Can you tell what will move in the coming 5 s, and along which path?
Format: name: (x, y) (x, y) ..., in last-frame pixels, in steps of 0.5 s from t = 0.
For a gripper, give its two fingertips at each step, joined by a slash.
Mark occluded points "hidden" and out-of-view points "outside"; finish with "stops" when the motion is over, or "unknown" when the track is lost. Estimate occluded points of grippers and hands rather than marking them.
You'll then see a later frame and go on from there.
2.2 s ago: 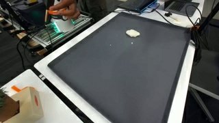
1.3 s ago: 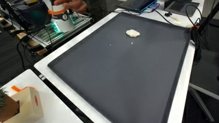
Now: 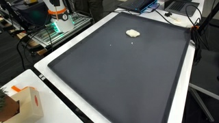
thin wooden stick: (56, 13) (56, 13) (56, 13) (59, 13) (74, 14) (96, 15) (108, 16) (117, 16) (125, 17) (131, 18) (133, 22)
gripper: (51, 3)/(55, 3) (51, 3)/(55, 3) (51, 3)/(55, 3) (51, 3)/(55, 3) (71, 6)/(74, 6) (96, 10)/(97, 9) (106, 13)/(107, 11) (115, 13)/(116, 12) (123, 16)/(124, 14) (129, 16)/(130, 14) (130, 20)/(130, 18)

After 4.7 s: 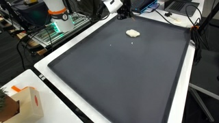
thin wooden stick: (133, 18) (132, 23) (132, 26) (132, 27) (131, 25) (130, 21) (128, 18) (127, 17) (127, 17) (126, 17) (125, 19)
gripper: (130, 17)/(131, 15) (129, 22)/(130, 20) (129, 24)/(130, 23) (128, 26)/(129, 24) (129, 22)/(130, 21) (128, 18)/(129, 16) (126, 13)/(127, 12) (124, 9)/(125, 8) (124, 9)/(125, 8) (126, 10)/(126, 9) (125, 12)/(126, 12)

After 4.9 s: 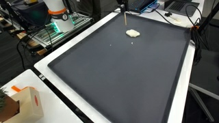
thin wooden stick: (125, 19) (126, 22) (128, 26) (130, 31) (132, 33) (134, 35) (136, 34) (139, 33) (140, 30) (139, 25) (136, 21)
gripper: (125, 12)/(126, 12) (126, 15)/(127, 15) (128, 20)/(129, 20) (130, 25)/(131, 25) (133, 27)/(134, 27) (134, 28)/(135, 29) (137, 28)/(137, 28) (139, 27)/(140, 27) (140, 24)/(141, 24) (139, 19)/(140, 19) (137, 14)/(137, 14)

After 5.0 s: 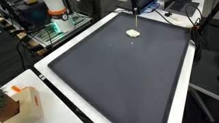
thin wooden stick: (136, 21) (134, 16) (133, 14) (132, 12) (132, 16) (132, 20) (132, 25) (133, 27) (133, 28) stops
gripper: (137, 14)/(137, 14) (135, 10)/(135, 9) (132, 6)/(133, 5) (133, 5)/(133, 5) (131, 10)/(132, 10) (131, 18)/(131, 18) (133, 20)/(133, 20) (134, 21)/(134, 21) (134, 22)/(134, 22) stops

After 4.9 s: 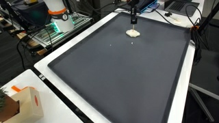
thin wooden stick: (133, 29) (133, 29) (133, 29) (133, 28) (134, 23) (136, 17) (136, 12) (135, 9) (135, 8) (136, 10) (137, 14)
gripper: (134, 24)/(134, 23) (134, 25)/(134, 24) (134, 24)/(134, 24) (134, 23)/(134, 23) (136, 18)/(136, 17) (136, 12)/(136, 11) (137, 6)/(137, 6) (136, 1)/(136, 1) (136, 1)/(136, 1) (136, 5)/(136, 4) (138, 10)/(138, 9)

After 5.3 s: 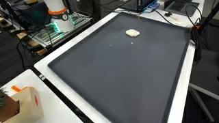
thin wooden stick: (139, 16) (139, 18) (138, 18) (136, 18) hidden hidden hidden hidden (141, 13) (141, 12) (140, 9)
gripper: (140, 12)/(140, 11) (140, 15)/(140, 13) (138, 17)/(139, 15) (138, 17)/(139, 16) (137, 20)/(137, 18) (136, 22)/(137, 21) (137, 22)/(138, 21) (138, 21)/(139, 19) (140, 14)/(141, 13) (142, 8)/(144, 7) (142, 4)/(143, 3)

